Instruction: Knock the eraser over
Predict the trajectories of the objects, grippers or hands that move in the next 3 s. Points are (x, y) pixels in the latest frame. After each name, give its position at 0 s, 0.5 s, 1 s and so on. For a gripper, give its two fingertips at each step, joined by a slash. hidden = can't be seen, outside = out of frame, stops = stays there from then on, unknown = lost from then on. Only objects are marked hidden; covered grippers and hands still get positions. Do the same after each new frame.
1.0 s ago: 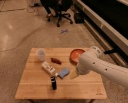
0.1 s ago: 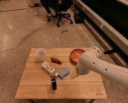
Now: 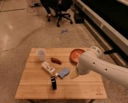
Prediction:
black eraser with white label: (54, 83) (54, 83) (54, 83) (54, 83) (51, 85) (47, 87) (43, 90)
robot's right gripper: (85, 72)/(71, 78) (85, 72)/(71, 78) (85, 72)/(71, 78) (81, 74)/(67, 81) (73, 76)/(60, 83) (65, 75)/(52, 84) (60, 76)/(48, 86)

